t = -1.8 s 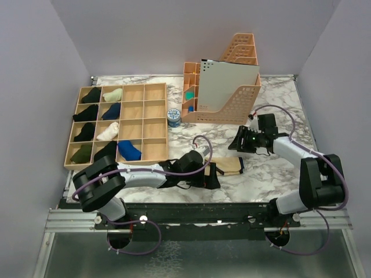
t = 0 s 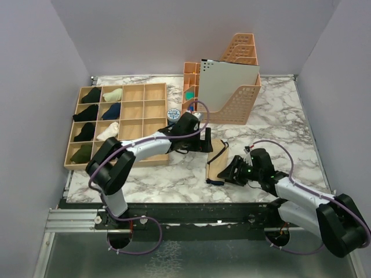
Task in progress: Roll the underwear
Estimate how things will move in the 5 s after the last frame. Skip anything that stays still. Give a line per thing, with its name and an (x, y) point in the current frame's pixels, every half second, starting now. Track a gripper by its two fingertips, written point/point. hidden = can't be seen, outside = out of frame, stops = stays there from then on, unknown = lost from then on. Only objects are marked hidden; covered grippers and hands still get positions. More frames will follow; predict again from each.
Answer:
beige underwear with navy trim: (217, 162) (217, 161) (217, 161) (217, 161) (217, 161) (217, 162) (209, 163) (202, 163) (201, 162) (200, 163) (200, 165)
robot's left gripper: (196, 148)/(212, 150) (187, 169)/(203, 167) (195, 174)/(209, 173) (206, 176)/(216, 175) (206, 178)/(211, 177) (207, 177)/(207, 177) (194, 174)/(194, 174) (186, 173)/(186, 173) (186, 173)/(186, 173) (186, 173)/(186, 173) (181, 172)/(189, 172)
robot's right gripper: (219, 176)/(225, 180) (217, 176)/(223, 180) (217, 180)/(220, 182) (219, 182)/(220, 182) (219, 181)/(220, 182) (218, 178)/(223, 180) (209, 174)/(217, 164) (200, 186)/(200, 175) (194, 187)/(192, 178) (192, 183)/(191, 181) (190, 181)/(190, 181)

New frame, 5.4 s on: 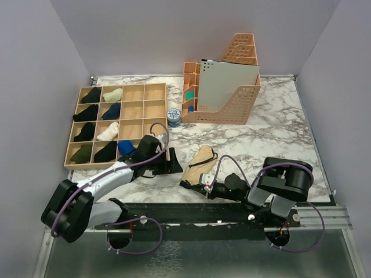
beige underwear with navy trim: (199, 166) (203, 167) (205, 167) (206, 166) (206, 167) (207, 168) (204, 168) (198, 165) (192, 163) stops
robot's left gripper: (170, 171)/(183, 170) (169, 177)/(180, 174) (176, 181)/(188, 175) (183, 181)/(194, 172) (188, 178)/(198, 171) (191, 179)/(193, 178) (190, 178)/(190, 178) (180, 170)/(180, 170) (176, 174)/(176, 174) stops
robot's right gripper: (191, 187)/(191, 187) (196, 186)/(196, 186) (197, 186)/(197, 186) (196, 184)/(197, 184) (196, 186)/(196, 186) (195, 188)/(196, 188) (189, 186)/(191, 176) (178, 177)/(189, 162) (173, 196)/(182, 179) (178, 188)/(182, 178) (181, 181)/(181, 181)

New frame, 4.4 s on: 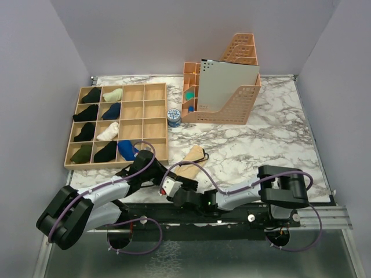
beige underwear with navy trim: (191, 163) (191, 163) (191, 163) (190, 163) (190, 163) (193, 164) (197, 163) (200, 162) (202, 161) (202, 161) (201, 166)
robot's left gripper: (175, 175)/(175, 175) (175, 174)/(175, 174) (168, 176)/(176, 166) (165, 177)/(177, 168) (170, 179)/(179, 174) (175, 175)/(180, 173) (179, 170)/(183, 169) (183, 168)/(187, 167) (183, 168)/(187, 167) (182, 169)/(187, 167) (173, 171)/(185, 168)
robot's right gripper: (177, 188)/(182, 178) (180, 182)/(181, 181) (182, 183)/(182, 182) (182, 182)/(182, 181) (183, 180)/(183, 180) (183, 180)/(184, 180) (185, 177)/(190, 176) (188, 178)/(194, 171) (186, 178)/(191, 171) (190, 174)/(191, 173) (186, 185)/(186, 185)

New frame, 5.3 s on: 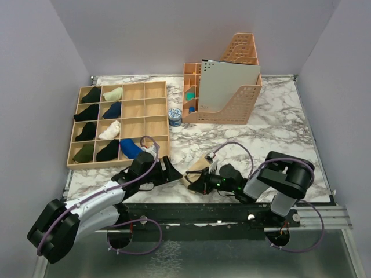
beige underwear with navy trim: (199, 172) (202, 174) (204, 176) (203, 178) (205, 176) (206, 174) (203, 175) (205, 176) (208, 176) (209, 178) (209, 180)
robot's left gripper: (172, 179)/(182, 176) (181, 183)/(192, 179) (191, 179)/(193, 178) (191, 178)/(192, 177) (188, 177)/(189, 177) (188, 178)/(189, 177) (180, 176)/(190, 171) (179, 178)/(190, 174) (189, 182)/(200, 180) (196, 179)/(199, 178) (196, 178)/(199, 178)
robot's right gripper: (189, 187)/(189, 187) (193, 189)/(193, 189) (192, 188)/(193, 189) (192, 177)/(198, 173) (189, 188)/(195, 182) (190, 187)/(193, 184) (193, 188)/(193, 188) (199, 189)/(200, 189) (200, 187)/(200, 187) (200, 187)/(201, 187) (202, 176)/(207, 174)

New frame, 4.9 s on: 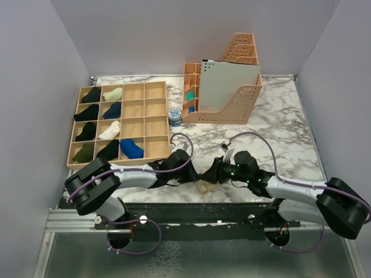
robot's left gripper: (197, 178)/(199, 178) (196, 178)/(199, 178) (196, 178)/(198, 177) (191, 178)/(199, 175) (181, 181)/(193, 178) (192, 184)/(202, 181) (190, 185)/(200, 182) (188, 184)/(197, 182) (191, 185)/(196, 184) (193, 184)/(195, 183) (191, 181)/(193, 180)
robot's right gripper: (200, 177)/(204, 176) (195, 188)/(200, 183) (197, 188)/(203, 184) (199, 188)/(200, 188) (199, 191)/(200, 190) (196, 188)/(196, 188) (197, 189)/(197, 189) (201, 193)/(202, 192) (200, 194)/(200, 194) (199, 189)/(205, 185) (192, 195)/(201, 187)

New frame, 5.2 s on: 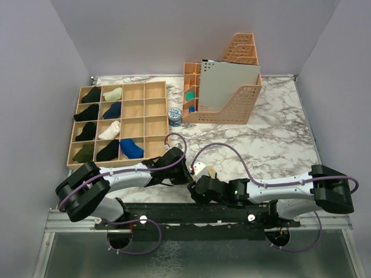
robot's left gripper: (190, 180)/(192, 180) (190, 179)/(192, 179) (182, 178)/(192, 174) (182, 177)/(192, 174) (187, 178)/(195, 176) (194, 176)/(200, 175) (196, 175)/(201, 174) (196, 176)/(201, 175) (196, 176)/(201, 175) (196, 176)/(201, 175) (191, 175)/(202, 171)
robot's right gripper: (192, 195)/(201, 187) (194, 192)/(201, 187) (194, 188)/(195, 187) (199, 186)/(200, 186) (200, 186)/(200, 186) (200, 186)/(202, 187) (205, 178)/(210, 177) (208, 180)/(214, 178) (198, 182)/(204, 179) (198, 182)/(203, 180) (200, 182)/(202, 181)

